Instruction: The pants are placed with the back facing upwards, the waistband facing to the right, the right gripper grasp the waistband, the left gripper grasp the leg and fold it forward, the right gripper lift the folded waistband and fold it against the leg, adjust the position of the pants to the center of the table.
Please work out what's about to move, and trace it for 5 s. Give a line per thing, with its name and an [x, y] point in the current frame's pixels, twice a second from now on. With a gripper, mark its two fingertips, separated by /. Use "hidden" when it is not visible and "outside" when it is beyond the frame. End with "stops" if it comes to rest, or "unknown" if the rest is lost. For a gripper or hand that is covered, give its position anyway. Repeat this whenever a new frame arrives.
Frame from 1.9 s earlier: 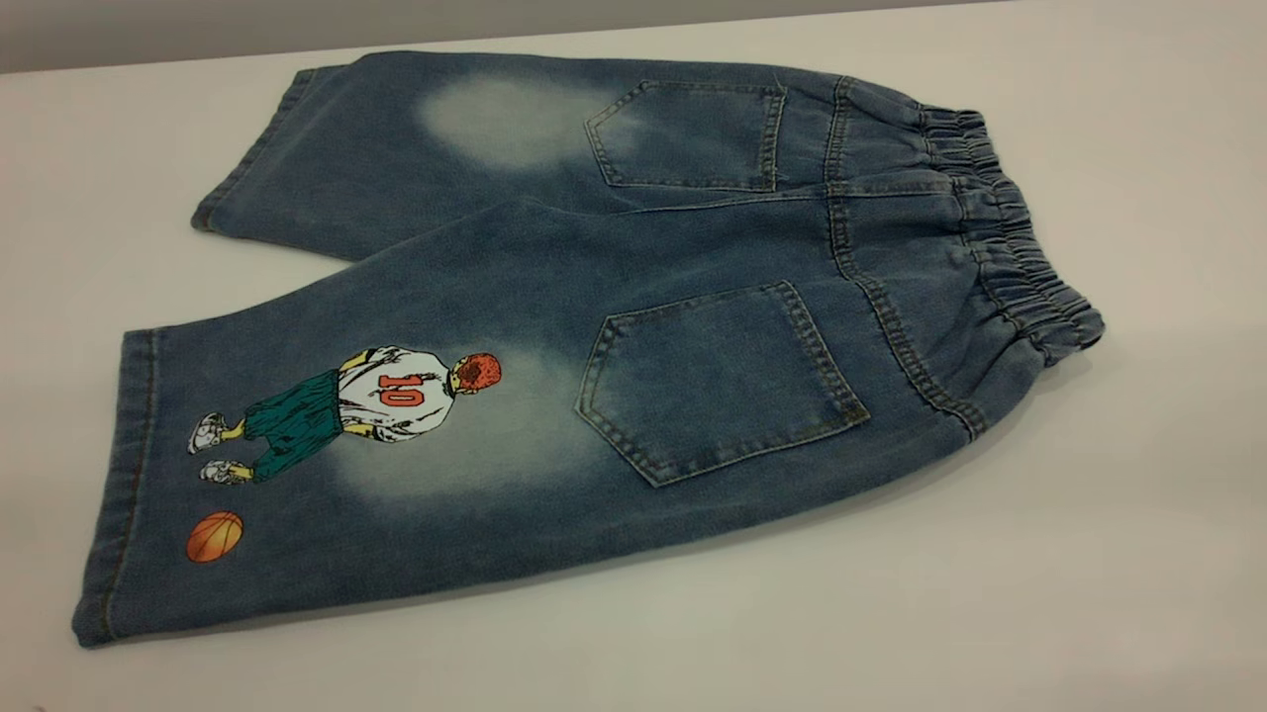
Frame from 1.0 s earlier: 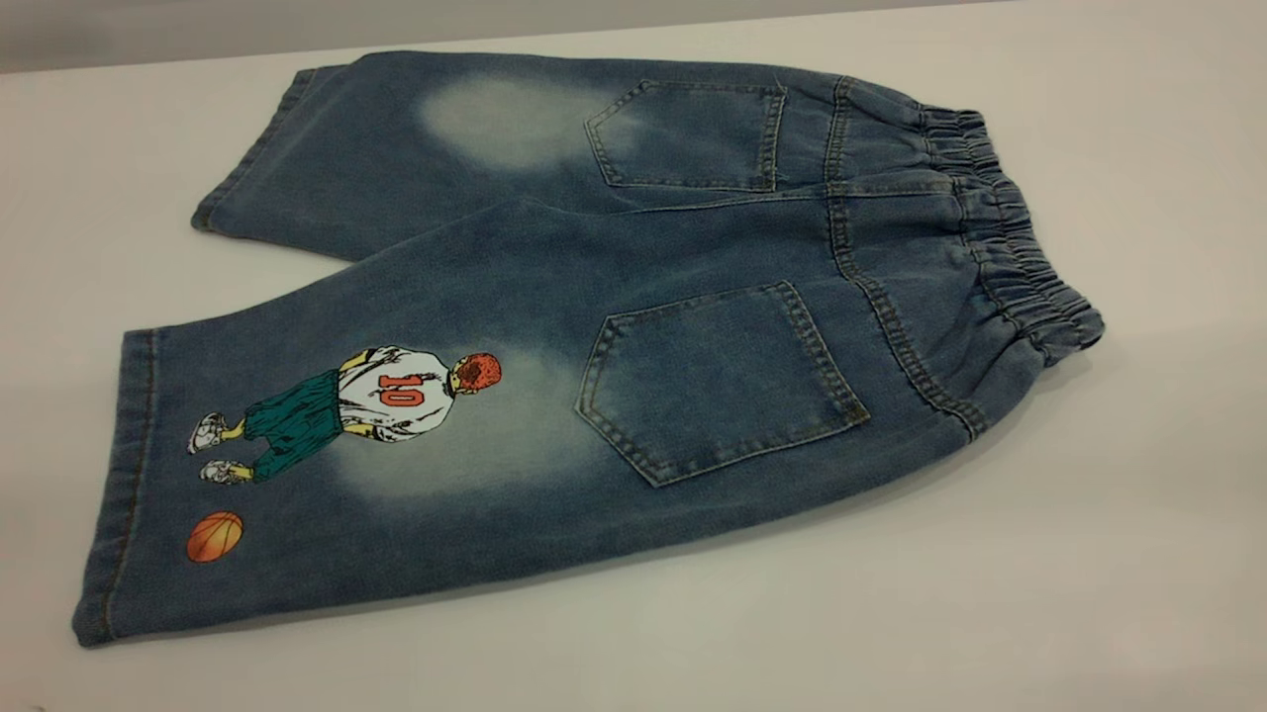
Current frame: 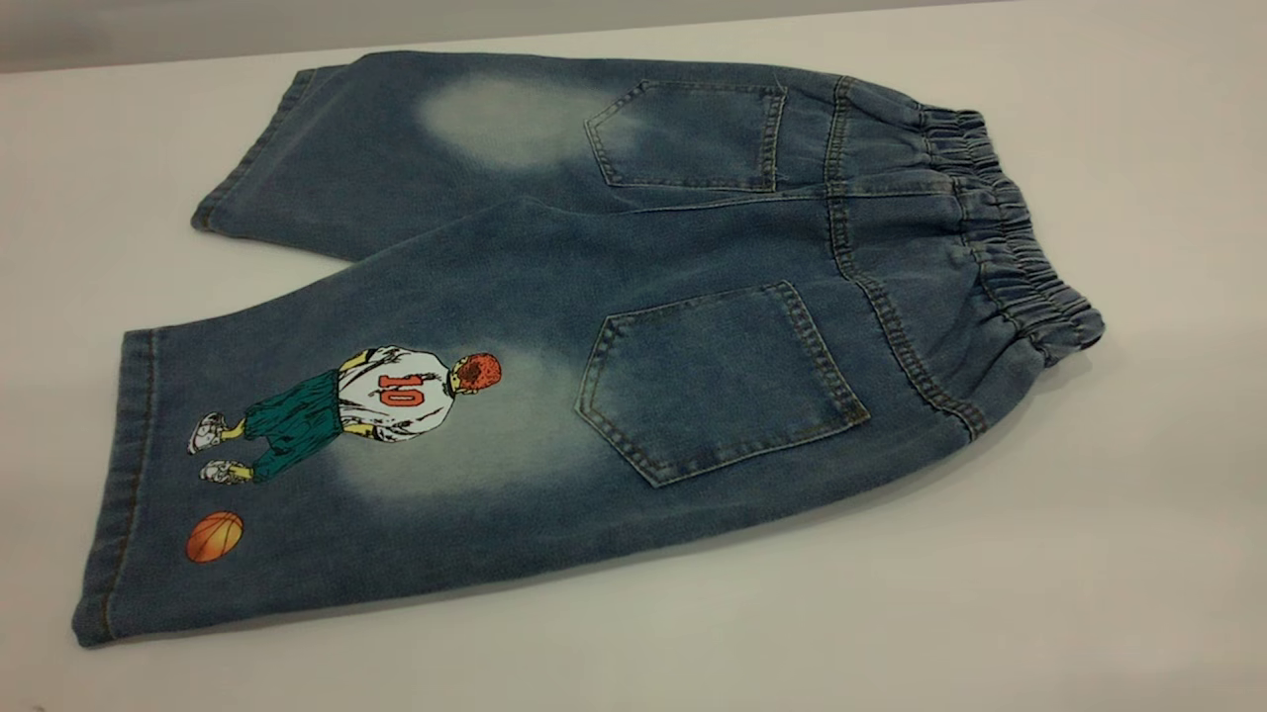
robot's left gripper: outside outside outside outside outside/[0, 112] outside/[58, 117] stops
robot's right gripper: outside outside outside outside outside [1110, 247]/[1181, 299] [1013, 350]/[1071, 392] [992, 358]/[1049, 393] [987, 322]/[1044, 355] [985, 351]/[1041, 390] [933, 320]/[981, 359]

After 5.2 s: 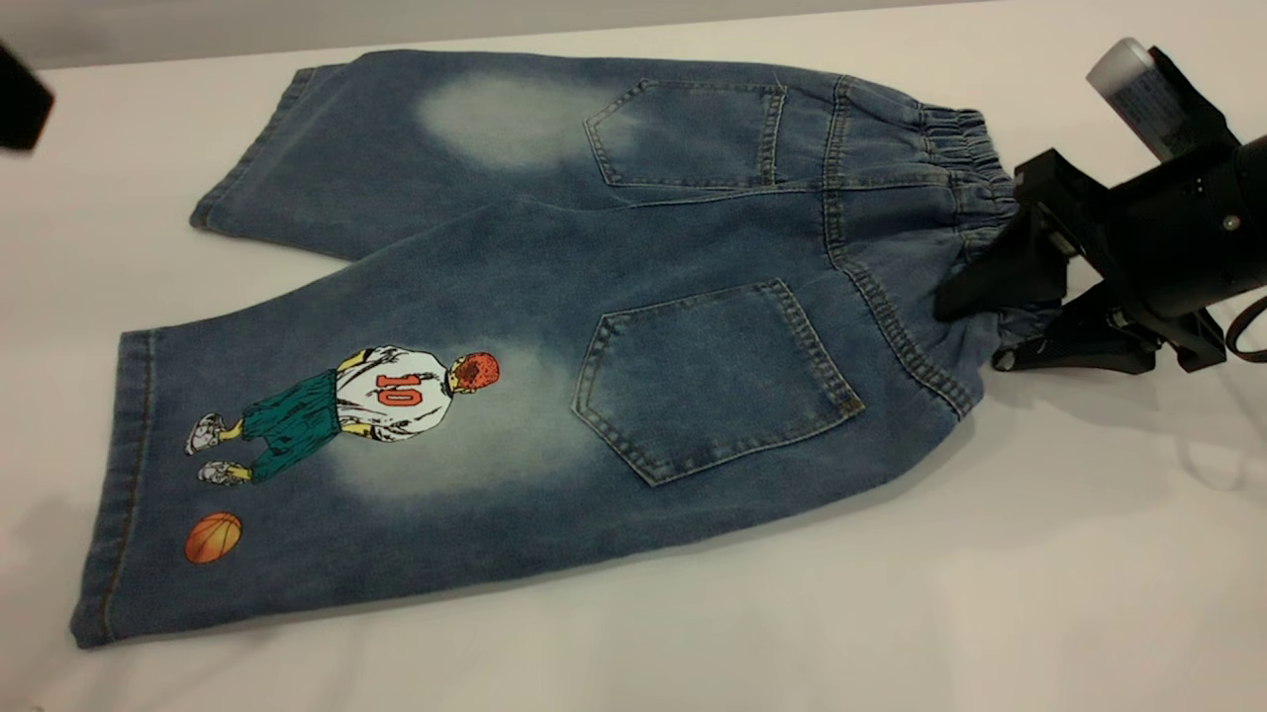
blue denim pants: [584, 322] [592, 321] [616, 326] [616, 326] [616, 326] [616, 326] [616, 326] [615, 326] [614, 326] [617, 324] [639, 284]
robot's left gripper: [2, 166]/[64, 162] [30, 260]/[89, 260] [199, 476]/[242, 509] [174, 662]/outside [202, 638]/[240, 689] [221, 639]/[256, 691] [208, 670]/outside [210, 685]/outside [231, 702]/[237, 710] [187, 606]/[190, 611] outside
robot's right gripper: [936, 330]/[974, 361] [1010, 226]/[1013, 230] [1015, 205]/[1017, 209] [1015, 199]/[1017, 203] [1014, 195]/[1016, 200] [1014, 195]/[1016, 200] [1012, 193]/[1015, 197] [1010, 189]/[1012, 194] [1004, 177]/[1006, 181] [995, 216]/[996, 222] [1062, 184]/[1062, 192]

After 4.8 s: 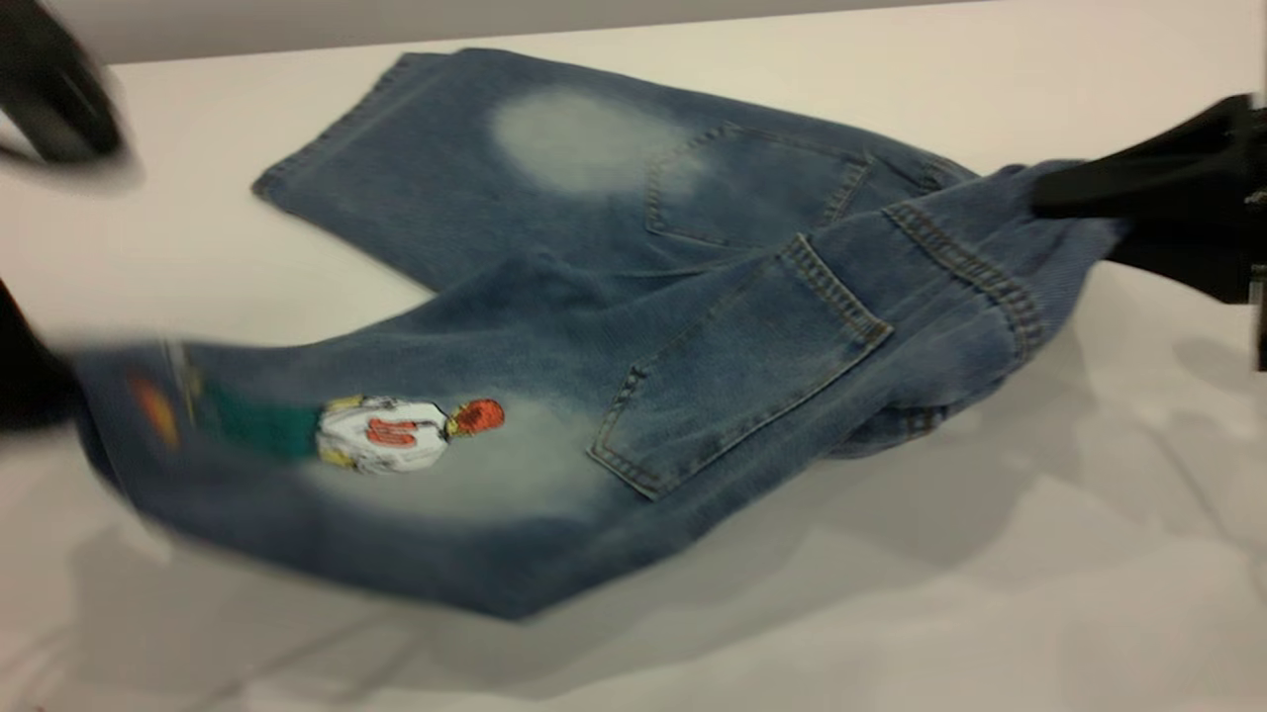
blue denim pants: [620, 322] [667, 225] [695, 178] [712, 184] [721, 189] [708, 198] [723, 241] [725, 248] [731, 244] stops
robot's left gripper: [71, 414]/[75, 420] outside outside outside [386, 33]/[390, 37] [365, 56]/[369, 60] [346, 70]/[367, 89] [385, 27]/[432, 67] [409, 44]/[457, 80] [420, 49]/[468, 84] [463, 52]/[510, 88]
robot's right gripper: [1031, 214]/[1032, 221] [1073, 136]/[1073, 144] [1097, 126]/[1098, 134] [1090, 177]/[1092, 184] [1082, 194]/[1084, 201] [1083, 195]/[1085, 203] [1082, 193]/[1086, 206] [1079, 185]/[1087, 210] [1055, 123]/[1074, 194] outside/[1047, 80] [1066, 131]/[1097, 205]

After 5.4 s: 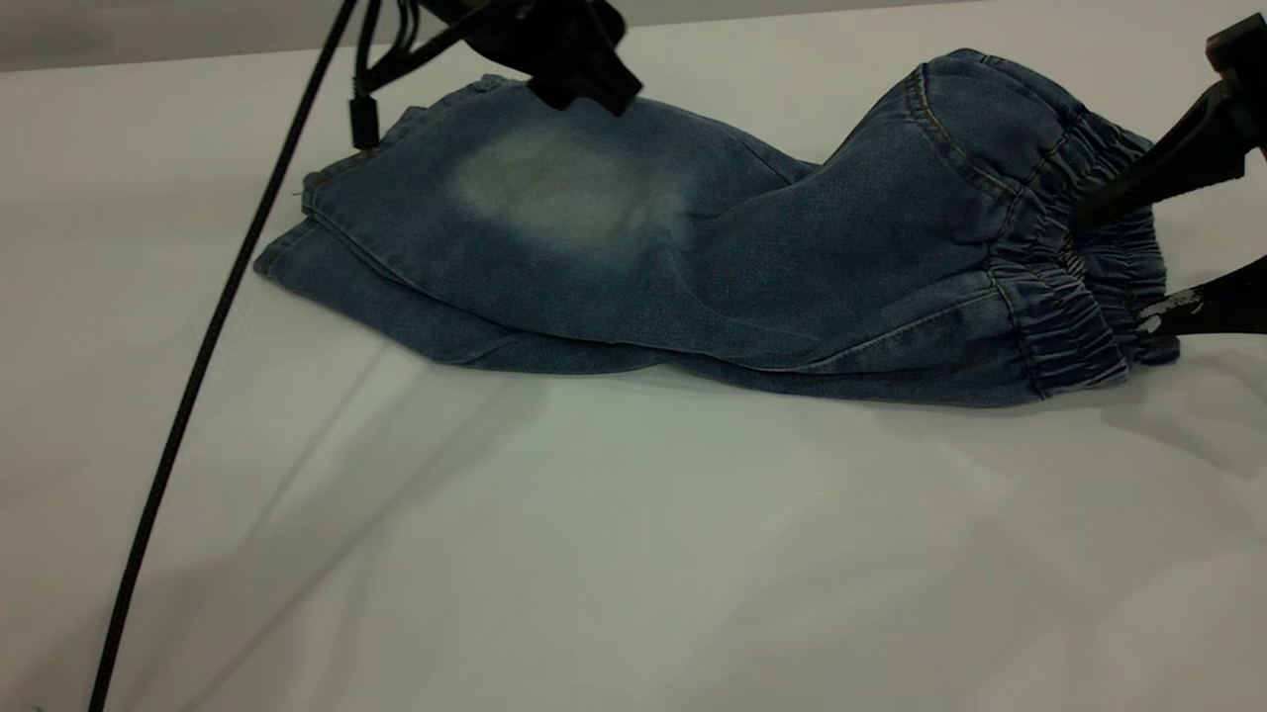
blue denim pants: [737, 239] [737, 239] [736, 239] [732, 237] [714, 219] [707, 215] [700, 211] [694, 208] [686, 203] [701, 199] [770, 202]
robot's left gripper: [567, 65]/[612, 103] [601, 72]/[646, 111] [603, 73]/[649, 111] [603, 66]/[649, 104] [603, 58]/[650, 96] [625, 62]/[672, 102] [645, 77]/[690, 118] [706, 223]/[745, 262] [721, 278]/[754, 313] [838, 284]/[876, 316] [880, 152]/[925, 180]
robot's right gripper: [1072, 246]/[1117, 316] [1064, 241]/[1100, 287] [1047, 329]/[1109, 409] [1027, 320]/[1086, 395] [1008, 256]/[1054, 331] [1002, 223]/[1038, 298] [1011, 232]/[1052, 295] [1002, 239]/[1030, 288] [981, 156]/[983, 168] [993, 57]/[994, 71] outside

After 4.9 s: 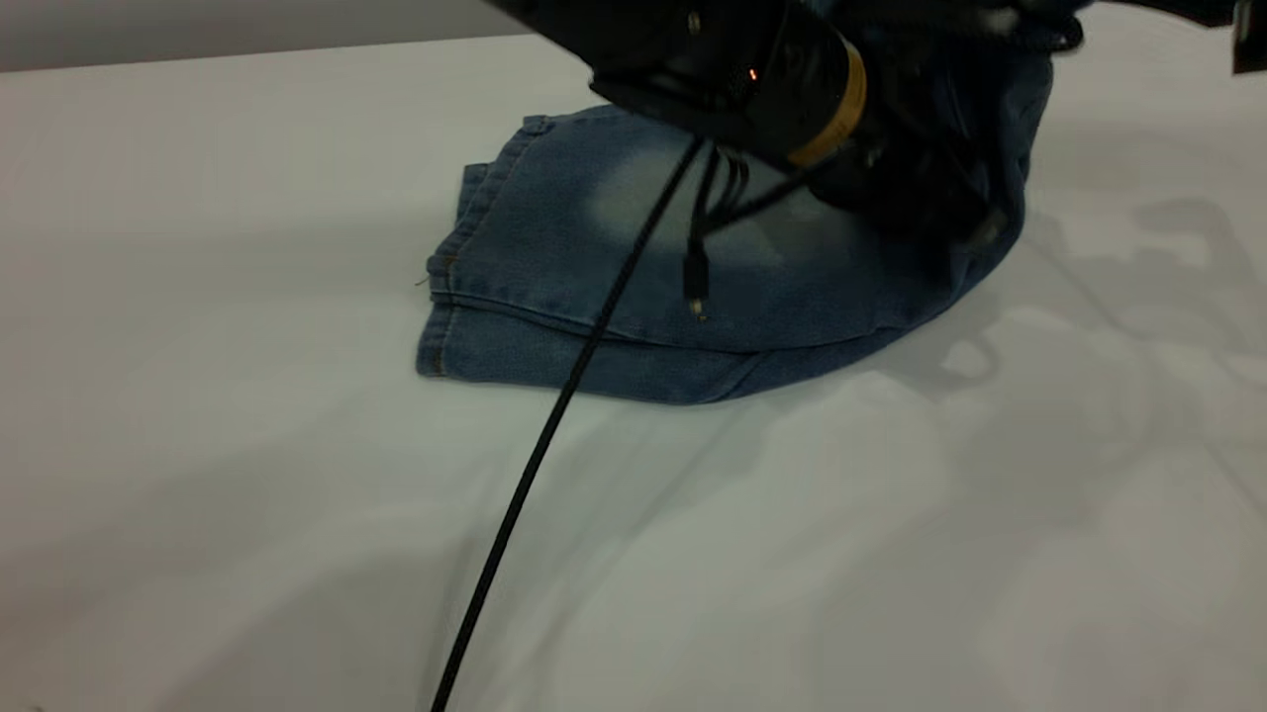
blue denim pants: [772, 202] [762, 204] [759, 205] [773, 222] [786, 239] [786, 242] [738, 263] [712, 290] [685, 311] [671, 321] [667, 326]
robot's left gripper: [909, 197]/[953, 225] [724, 68]/[765, 99] [561, 186]/[579, 199] [661, 291]/[679, 307] [711, 277]/[730, 295] [591, 169]/[621, 206] outside outside outside outside outside
robot's right gripper: outside outside outside outside outside outside outside [659, 130]/[671, 136] [590, 234]/[607, 240] [487, 158]/[550, 212] [361, 20]/[426, 82]

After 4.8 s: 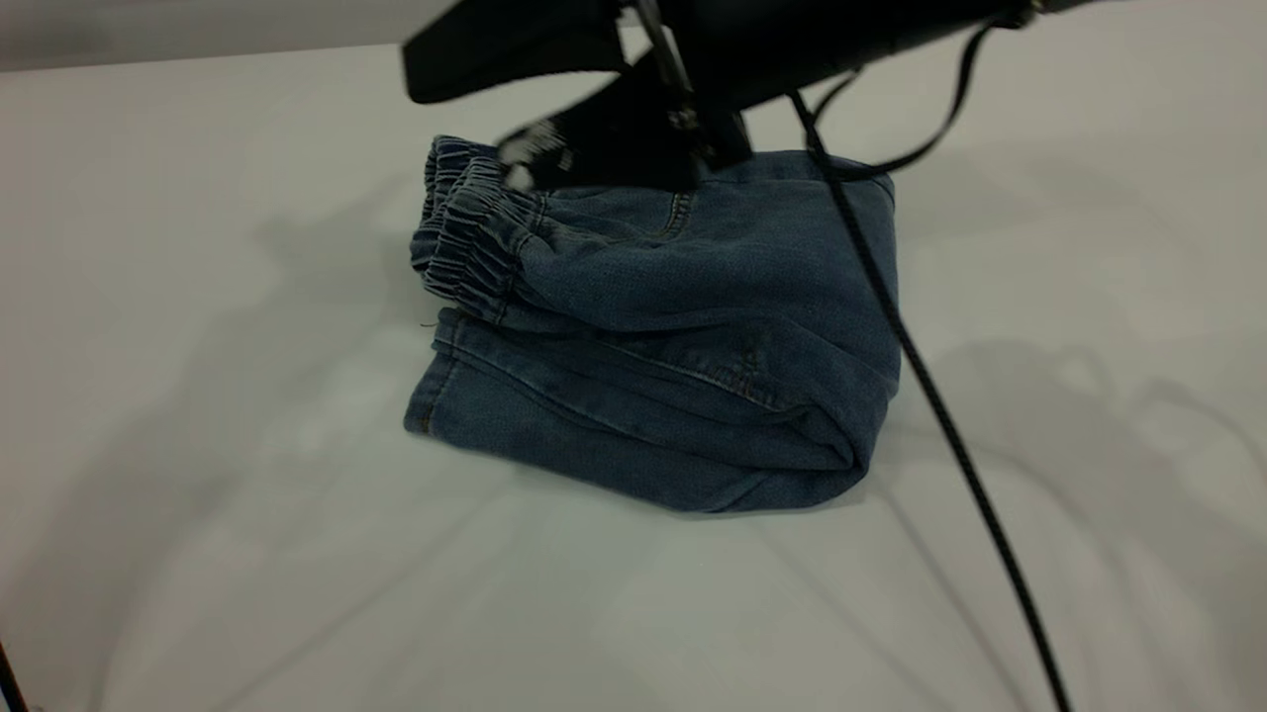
blue denim pants: [667, 326] [667, 326] [665, 327] [664, 328] [665, 330] [668, 333] [672, 335] [667, 339] [667, 370] stops
robot's right gripper: [414, 90]/[471, 157] [380, 30]/[457, 79] [593, 188]/[671, 203] [540, 253]/[609, 289] [536, 324]/[612, 347] [569, 365]/[652, 376] [495, 227]/[566, 258] [507, 320]/[572, 349] [534, 383]/[608, 396] [531, 220]/[610, 229] outside

